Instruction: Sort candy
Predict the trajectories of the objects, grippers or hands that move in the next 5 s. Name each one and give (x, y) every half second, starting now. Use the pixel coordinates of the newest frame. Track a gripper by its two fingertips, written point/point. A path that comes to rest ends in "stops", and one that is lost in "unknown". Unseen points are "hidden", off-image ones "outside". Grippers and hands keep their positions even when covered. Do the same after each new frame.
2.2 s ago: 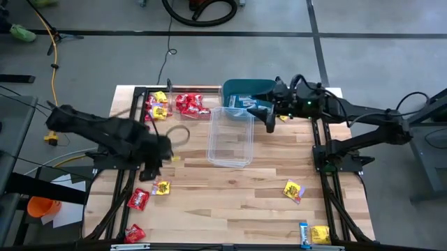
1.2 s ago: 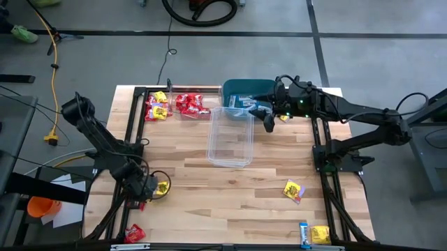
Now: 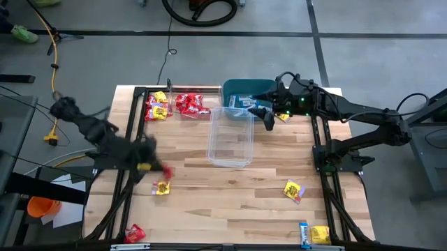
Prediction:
red candy packet: (167, 172) (202, 119) (214, 116) (209, 100) (201, 85) (202, 101) (206, 102) stops
robot's left gripper: (167, 172)/(167, 172) (203, 110)/(203, 110) (215, 113)/(215, 113) (212, 94)/(212, 94) (196, 90)/(196, 90) (197, 93)/(200, 95) (202, 78)/(206, 82) (199, 102)/(195, 114) (209, 106)/(210, 115) stops
robot's right gripper: (248, 110)/(253, 98) (245, 108)/(247, 94) (246, 122)/(244, 108) (245, 117)/(245, 103) (245, 111)/(246, 98) (245, 108)/(247, 95) (245, 106)/(248, 93) (245, 105)/(247, 92) (245, 109)/(246, 96) stops

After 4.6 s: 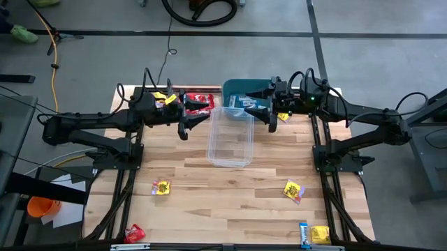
red candy packet: (135, 234) (135, 234) (135, 234) (134, 234) (133, 235) (136, 232) (190, 174) (216, 104) (212, 106) (212, 106) (212, 100)
robot's left gripper: (209, 106)/(210, 115) (208, 117)/(206, 125) (164, 195)/(165, 201) (135, 230)/(138, 238) (133, 227)/(137, 235) (141, 228)/(141, 229) (192, 170)/(192, 170) (216, 102)/(216, 102) (211, 104)/(211, 104) (211, 103)/(211, 103) (213, 96)/(213, 96)
robot's right gripper: (245, 109)/(246, 95) (245, 109)/(246, 95) (245, 113)/(247, 99) (247, 117)/(249, 103) (248, 116)/(251, 103) (249, 116)/(252, 103) (248, 116)/(252, 103) (246, 114)/(248, 101) (243, 110)/(245, 94) (242, 110)/(244, 96) (242, 114)/(243, 100)

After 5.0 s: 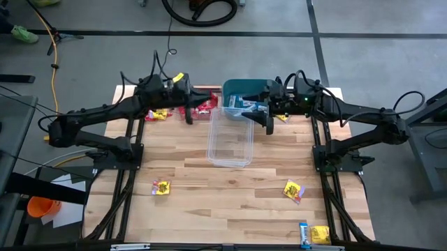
red candy packet: (212, 100) (189, 91) (191, 102) stops
yellow candy packet: (159, 111) (159, 111) (159, 111) (159, 111) hidden hidden hidden (167, 124) stops
robot's left gripper: (213, 96)/(213, 96) (190, 86)/(190, 86) (189, 93)/(192, 95) (166, 84)/(175, 89) (145, 115)/(154, 117) (155, 115)/(156, 115) (161, 118)/(161, 118) (168, 115)/(168, 115) (151, 116)/(154, 116) (145, 115)/(155, 115) (147, 117)/(156, 116)

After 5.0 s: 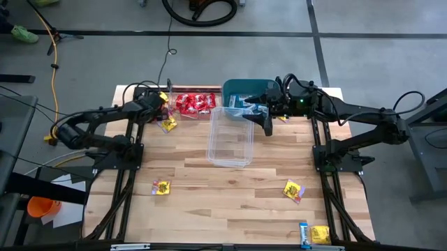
red candy packet: (155, 112) (155, 108) (160, 99) (172, 92) (191, 107) (195, 86) (193, 85) (193, 91) (193, 98) stops
robot's left gripper: (147, 117)/(156, 116) (150, 115)/(151, 115) (157, 93)/(157, 93) (181, 102)/(181, 102) (199, 114)/(199, 114) (197, 90)/(197, 90) (191, 89)/(193, 89) (188, 95)/(195, 97) (152, 93)/(161, 94) (152, 112)/(159, 114) (154, 114)/(162, 115)

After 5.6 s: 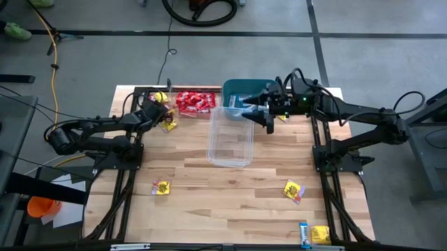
red candy packet: (207, 100) (207, 100) (207, 100) (207, 100) (207, 100) (207, 100) (207, 100) (215, 101) stops
red candy packet: (190, 101) (190, 101) (190, 101) (190, 101) (190, 101) (190, 101) (190, 101) (197, 106) (201, 112) stops
red candy packet: (193, 98) (193, 98) (193, 98) (193, 98) (193, 98) (193, 98) (193, 98) (200, 103) (204, 109) stops
red candy packet: (163, 111) (163, 111) (164, 111) (165, 111) (165, 111) (165, 111) hidden hidden (189, 139) (189, 150) (187, 151)
yellow candy packet: (167, 123) (167, 123) (167, 124) (174, 130) (181, 135) (181, 135) (181, 135) (181, 135) (190, 150) (192, 167) (192, 167)
clear tub of red candies: (196, 102) (196, 102) (196, 102) (196, 102) (196, 102) (196, 102) (196, 102) (204, 104) (208, 108) stops
teal tub of blue candies: (249, 98) (249, 98) (249, 98) (249, 98) (249, 98) (249, 98) (249, 98) (259, 98) (266, 99) stops
yellow candy packet: (283, 115) (283, 115) (283, 115) (283, 115) (283, 115) (283, 115) (283, 115) (288, 114) (294, 114) stops
robot's left gripper: (157, 114)/(158, 114) (160, 110)/(160, 110) (161, 118)/(161, 118) (168, 130)/(168, 130) (160, 111)/(160, 111) (162, 108)/(162, 108) (166, 110)/(166, 110) (178, 125)/(178, 125) (187, 142)/(187, 142) (189, 155)/(189, 155) (195, 148)/(195, 148)

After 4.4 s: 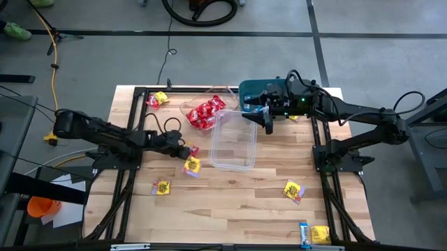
red candy packet: (189, 149) (187, 151) (186, 151) (187, 151) hidden (182, 135) (191, 110) (198, 89) (202, 92) (201, 93) (203, 88)
robot's left gripper: (188, 155)/(188, 155) (192, 153)/(192, 153) (187, 140)/(187, 146) (187, 146)/(186, 158) (186, 148)/(185, 159) (183, 136)/(183, 137) (189, 88)/(189, 88) (198, 89)/(198, 89) (198, 85)/(203, 93) (192, 85)/(200, 93) (197, 82)/(204, 88)
robot's right gripper: (242, 115)/(244, 103) (243, 115)/(244, 103) (243, 115)/(244, 103) (243, 115)/(244, 103) (243, 116)/(245, 104) (244, 118)/(245, 105) (242, 115)/(244, 102) (242, 115)/(244, 102) (242, 115)/(244, 102) (243, 115)/(244, 102) (218, 98)/(224, 87)

